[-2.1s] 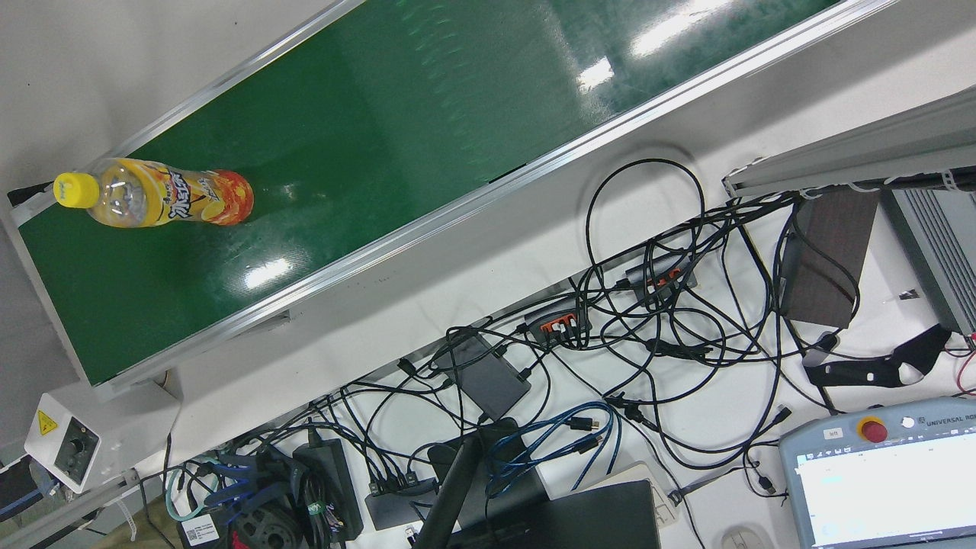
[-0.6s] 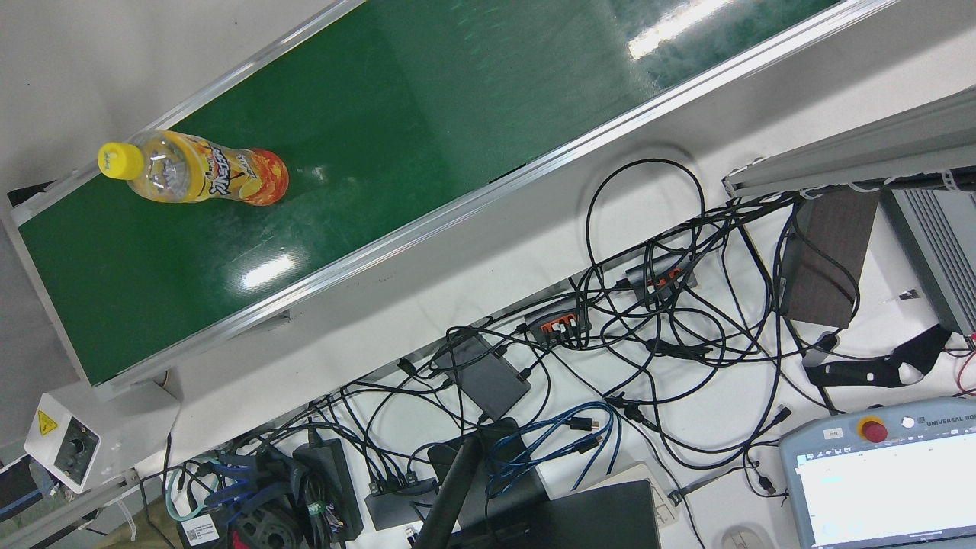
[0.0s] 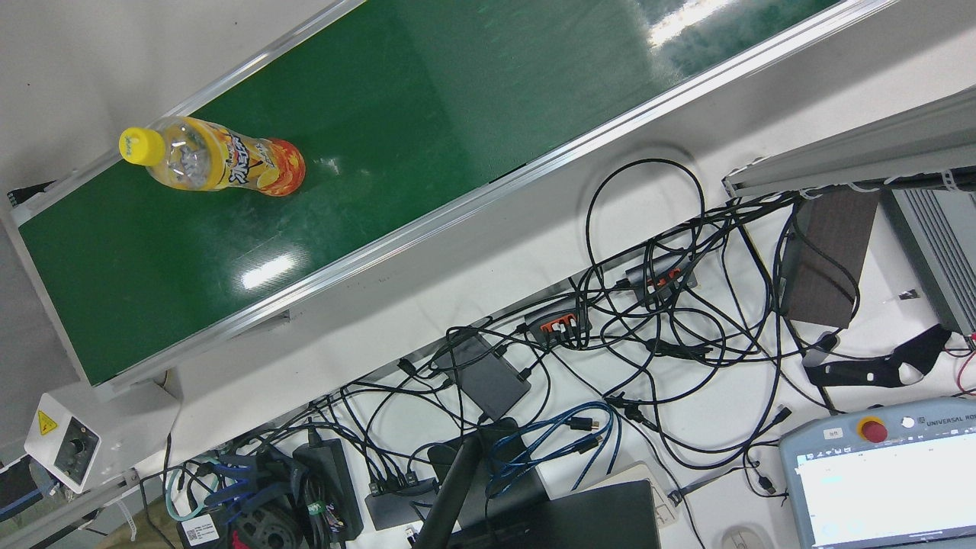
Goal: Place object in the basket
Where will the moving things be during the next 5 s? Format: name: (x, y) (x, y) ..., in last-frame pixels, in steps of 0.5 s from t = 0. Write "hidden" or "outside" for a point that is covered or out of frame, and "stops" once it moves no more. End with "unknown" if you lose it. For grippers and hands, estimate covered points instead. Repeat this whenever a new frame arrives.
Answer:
iced tea bottle with yellow cap: (215, 159) (236, 146) (257, 132) (275, 121) (289, 113) (310, 100) (331, 87) (350, 76) (368, 66) (385, 56) (404, 47)

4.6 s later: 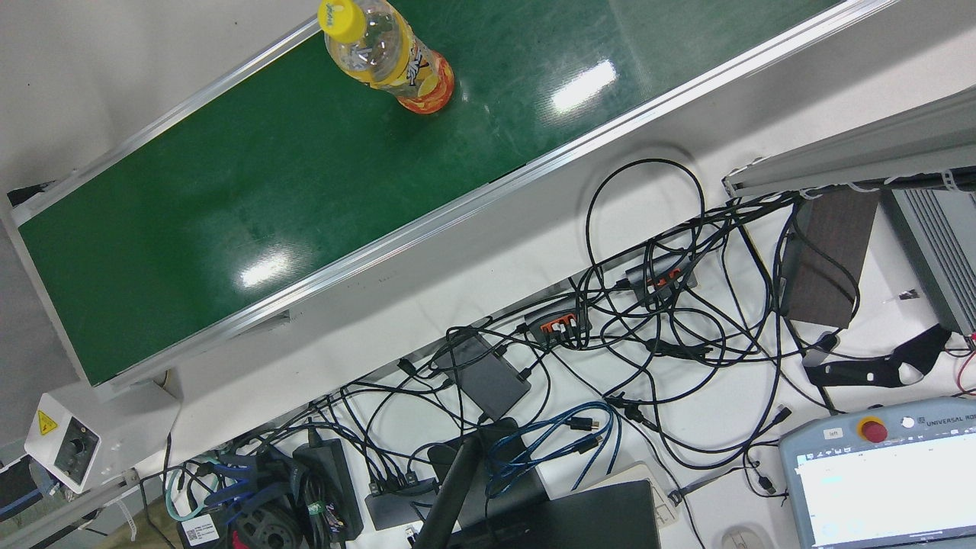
iced tea bottle with yellow cap: (390, 53) (409, 44) (428, 35) (449, 29) (470, 22) (491, 16) (523, 12) (551, 8) (569, 7) (589, 4) hidden

